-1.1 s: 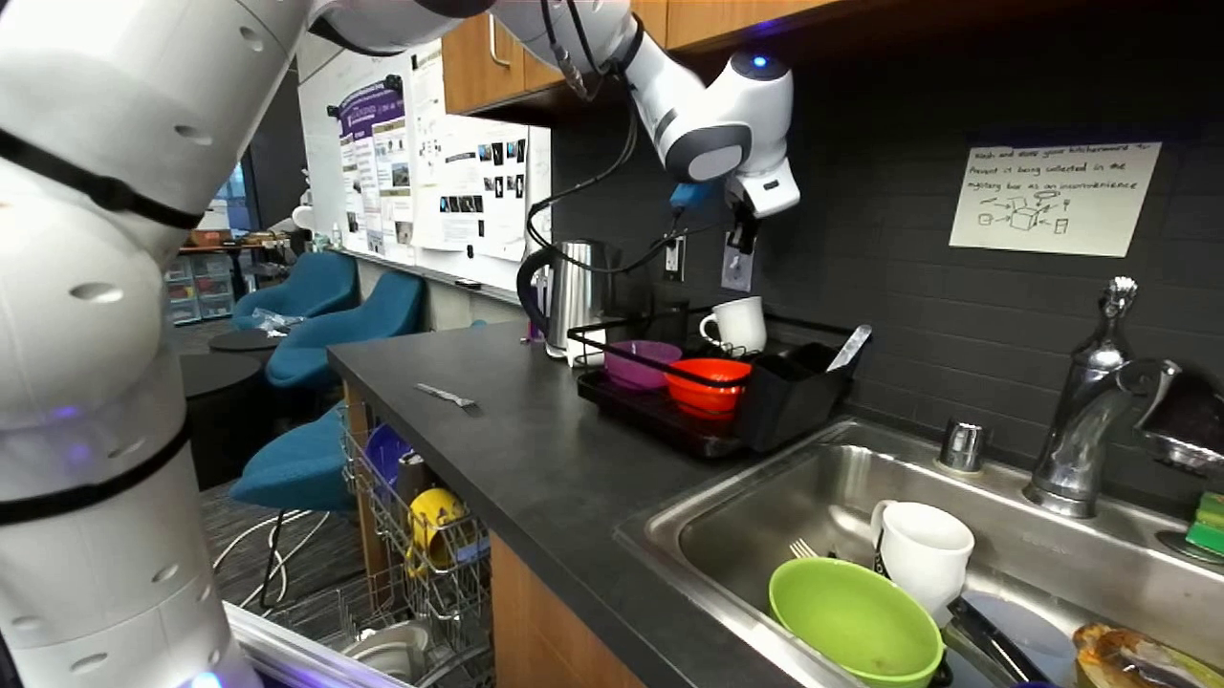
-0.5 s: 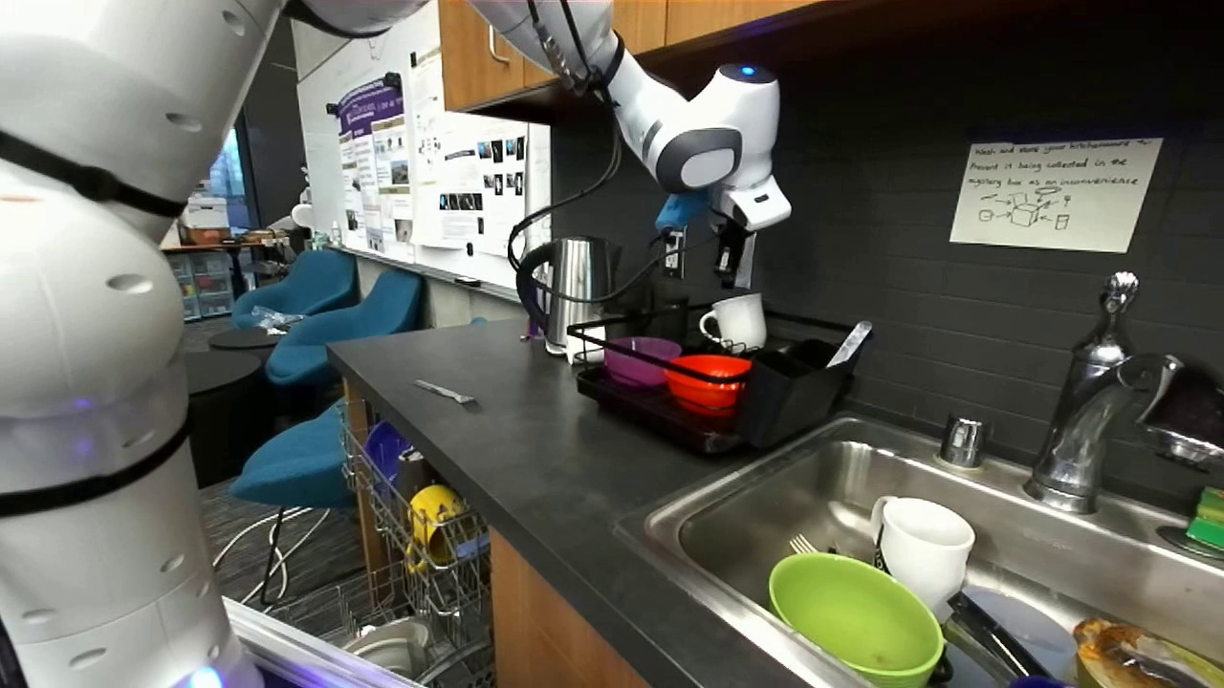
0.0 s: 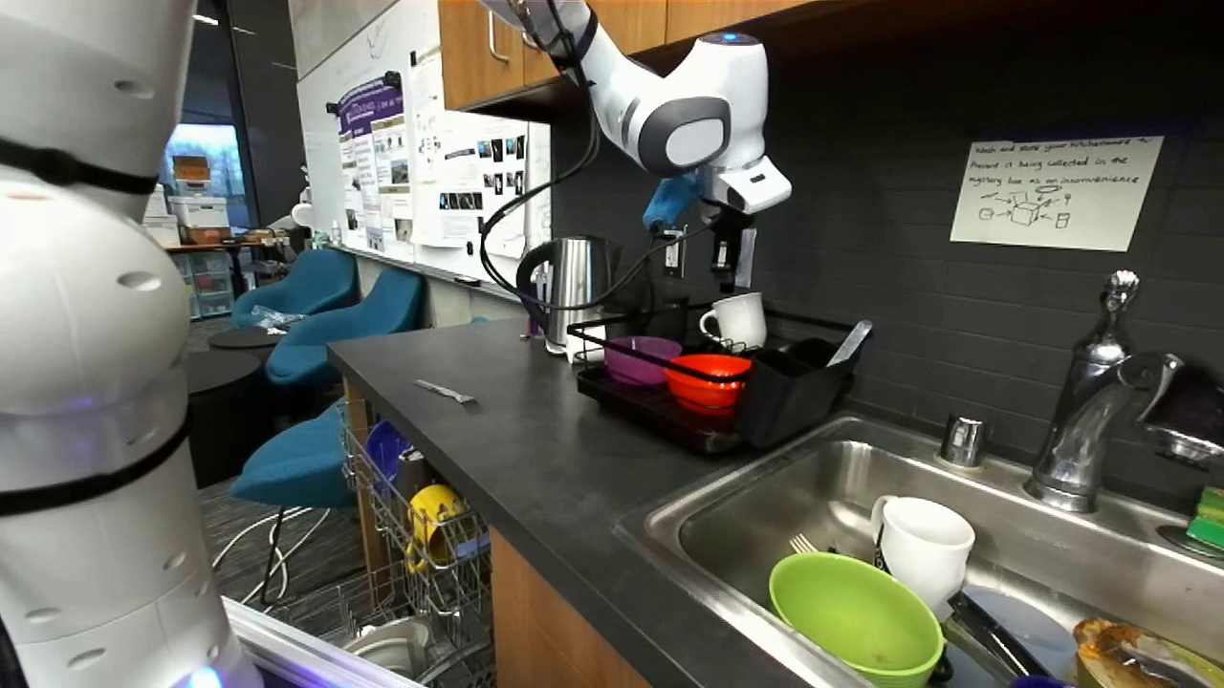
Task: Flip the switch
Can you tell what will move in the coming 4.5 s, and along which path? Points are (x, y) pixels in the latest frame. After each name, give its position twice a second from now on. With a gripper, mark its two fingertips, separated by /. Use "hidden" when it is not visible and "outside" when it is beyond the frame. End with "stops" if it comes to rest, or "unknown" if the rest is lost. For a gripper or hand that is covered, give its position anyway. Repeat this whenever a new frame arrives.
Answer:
gripper: (725, 294)/(725, 294) (714, 295)/(714, 295) (701, 277)/(701, 276) (695, 276)/(695, 276) stops

